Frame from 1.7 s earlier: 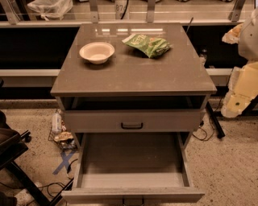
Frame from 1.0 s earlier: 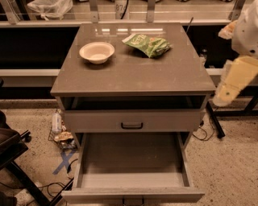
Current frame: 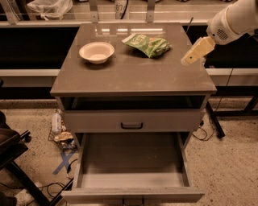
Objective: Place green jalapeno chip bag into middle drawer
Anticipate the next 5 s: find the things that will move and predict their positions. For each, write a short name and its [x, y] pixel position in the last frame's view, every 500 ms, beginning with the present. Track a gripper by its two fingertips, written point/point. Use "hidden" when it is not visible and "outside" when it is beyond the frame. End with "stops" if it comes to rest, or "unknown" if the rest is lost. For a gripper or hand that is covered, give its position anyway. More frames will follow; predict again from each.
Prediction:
green jalapeno chip bag: [148, 45] [148, 45] [148, 45] [148, 45] [148, 45] [146, 46] [138, 50] [139, 48] [139, 47] [144, 43] [158, 28]
robot gripper: [183, 62]/[208, 23] [181, 62]/[206, 25] [175, 61]/[199, 27] [165, 57]/[189, 28] [155, 51]/[178, 27] [144, 50]/[163, 32] [134, 49]/[144, 38] [136, 47]/[139, 41] [137, 46]/[139, 40] [141, 41]/[144, 35] [154, 26]/[157, 19]

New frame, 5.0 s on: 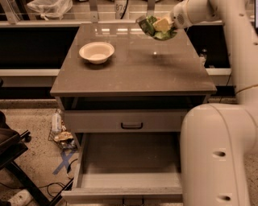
green jalapeno chip bag: [158, 28] [178, 11] [213, 0] [220, 23] [220, 47] [216, 71] [212, 95] [201, 123] [190, 147] [178, 161] [167, 163]
robot gripper: [154, 26]/[157, 19] [172, 8]/[175, 5] outside [214, 27]/[221, 16] [212, 43]/[218, 33] [208, 67]/[214, 58] [204, 91]/[210, 82] [196, 120]/[202, 113] [186, 145]/[192, 139] [176, 159]/[181, 153] [164, 160]/[170, 154]

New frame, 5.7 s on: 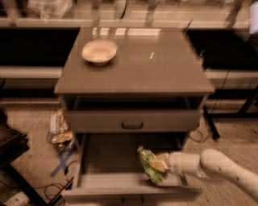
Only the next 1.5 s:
green jalapeno chip bag: [152, 165] [149, 161] [146, 162] [144, 163]
robot gripper: [150, 162]/[154, 156] [146, 159]/[150, 153] [142, 164]/[153, 150] [139, 169]/[158, 147]

